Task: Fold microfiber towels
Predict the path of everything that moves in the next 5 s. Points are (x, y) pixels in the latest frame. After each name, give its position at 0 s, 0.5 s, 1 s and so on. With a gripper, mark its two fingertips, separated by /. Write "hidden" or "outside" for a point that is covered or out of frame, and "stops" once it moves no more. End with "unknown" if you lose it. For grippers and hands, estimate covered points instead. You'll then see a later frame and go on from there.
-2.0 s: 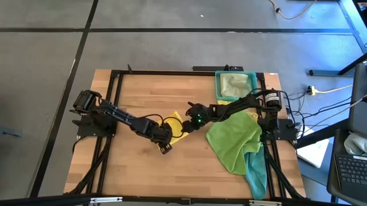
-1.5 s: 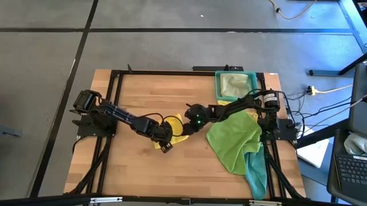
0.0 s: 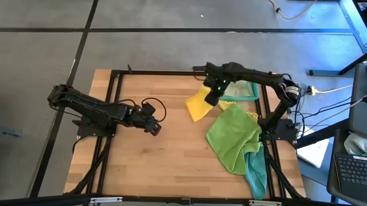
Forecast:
folded yellow towel: (201, 104) (210, 97) (219, 91) (229, 84) (230, 84) (231, 84) (232, 84) stops
robot's left gripper: (155, 118)/(158, 121) (155, 118)/(158, 121) (155, 117)/(158, 120) (155, 117)/(158, 119) (155, 119)/(158, 122) (155, 119)/(158, 121) (155, 119)/(158, 122) (155, 119)/(158, 121) (156, 119)/(159, 121) (159, 119)/(162, 121) (172, 118)/(175, 120)
robot's right gripper: (212, 99)/(212, 99) (225, 87)/(225, 87) (235, 78)/(235, 78) (245, 84)/(245, 83) (246, 83)/(246, 83) (245, 81)/(246, 81) (245, 75)/(245, 75) (246, 79)/(247, 79) (243, 86)/(249, 85) (228, 86)/(234, 86) (222, 109)/(227, 104)

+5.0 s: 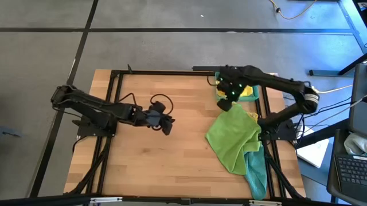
green towel: (234, 137) (234, 137) (234, 137) (234, 137) (234, 137) (233, 137) (231, 136) (231, 137) (231, 137) (227, 137) (222, 135)
robot's left gripper: (172, 118)/(175, 120) (195, 120)/(197, 124) (211, 125)/(213, 129) (210, 126)/(212, 130) (209, 131)/(211, 135) (207, 136)/(208, 141) (198, 138)/(199, 143) (192, 134)/(193, 139) (192, 132)/(194, 137) (192, 133)/(194, 137) (194, 130)/(196, 135)
robot's right gripper: (222, 109)/(227, 104) (237, 127)/(242, 122) (253, 144)/(256, 137) (256, 148)/(257, 141) (251, 151)/(251, 144) (245, 153)/(242, 144) (225, 150)/(225, 148) (237, 150)/(237, 150) (239, 155)/(236, 148) (235, 154)/(235, 153) (226, 151)/(226, 151)

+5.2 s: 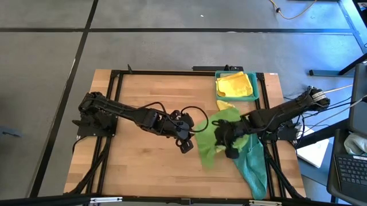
green towel: (220, 135) (213, 133) (207, 131) (205, 130) (205, 130) (203, 130) (197, 127) (190, 118) (183, 110) (175, 101) (164, 100)
robot's left gripper: (192, 130)/(194, 135) (179, 123)/(181, 128) (180, 132)/(182, 136) (175, 136)/(179, 141) (170, 141)/(174, 146) (171, 142)/(171, 143) (171, 123)/(171, 123) (173, 103)/(173, 103) (174, 97)/(174, 97) (166, 83)/(166, 83) (163, 78)/(163, 78)
robot's right gripper: (215, 145)/(215, 145) (193, 147)/(193, 147) (185, 134)/(185, 134) (185, 132)/(185, 132) (185, 132)/(185, 132) (186, 132)/(186, 132) (187, 132)/(187, 131) (181, 129)/(184, 124) (177, 126)/(182, 119) (180, 100)/(185, 93) (175, 105)/(180, 96)

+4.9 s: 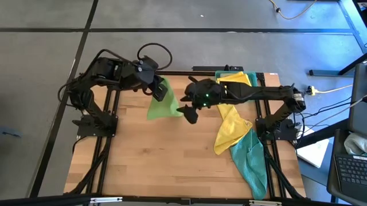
green towel: (164, 102) (165, 94) (166, 93) (160, 92) (162, 93) (169, 93) (159, 90) (165, 89) (165, 88) (165, 90) (166, 92)
robot's left gripper: (163, 79)/(163, 79) (163, 75)/(163, 75) (162, 72)/(162, 72) (153, 67)/(153, 67) (164, 70)/(164, 70) (158, 69)/(158, 69) (154, 66)/(154, 66) stops
robot's right gripper: (177, 109)/(180, 100) (168, 111)/(174, 102) (167, 118)/(169, 106) (158, 126)/(161, 116) (148, 128)/(150, 118) (157, 121)/(161, 111) (170, 105)/(176, 96) (177, 97)/(185, 89) (181, 90)/(188, 81) (176, 97)/(182, 88) (178, 95)/(179, 93)

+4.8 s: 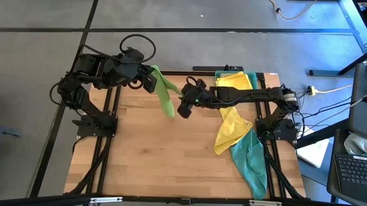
green towel: (165, 90) (167, 95) (169, 100) (174, 89) (179, 83) (183, 115) (186, 144) (187, 150) (186, 150) (185, 149) (187, 152)
robot's left gripper: (155, 68)/(155, 68) (154, 68)/(154, 68) (154, 77)/(154, 77) (153, 75)/(153, 75) (150, 70)/(150, 70) (153, 118)/(153, 118) (157, 159)/(157, 159) (160, 161)/(160, 161) (157, 143)/(157, 143) (158, 141)/(158, 141) (163, 165)/(163, 165)
robot's right gripper: (179, 98)/(182, 93) (180, 92)/(180, 92) (184, 104)/(184, 104) (198, 71)/(198, 71) (204, 64)/(204, 64) (209, 129)/(209, 128) (213, 153)/(213, 153) (216, 157)/(216, 157) (205, 135)/(205, 135) (209, 138)/(209, 137) (217, 157)/(217, 157)

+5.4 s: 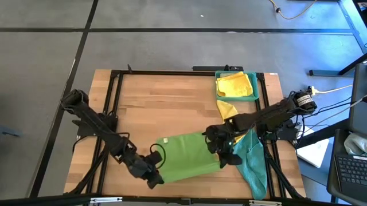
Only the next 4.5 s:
robot's left gripper: (163, 183)/(163, 183) (164, 177)/(164, 177) (159, 156)/(159, 156) (157, 144)/(157, 144) (159, 143)/(159, 143) (158, 142)/(158, 142) (157, 136)/(160, 141) (153, 136)/(156, 141) (155, 151)/(159, 154) (165, 163)/(166, 169)
robot's right gripper: (222, 169)/(221, 168) (215, 159)/(215, 159) (209, 144)/(209, 144) (206, 137)/(206, 137) (207, 137)/(207, 137) (207, 139)/(208, 133) (210, 140)/(211, 133) (213, 150)/(216, 145) (218, 163)/(221, 157) (208, 173)/(206, 165)

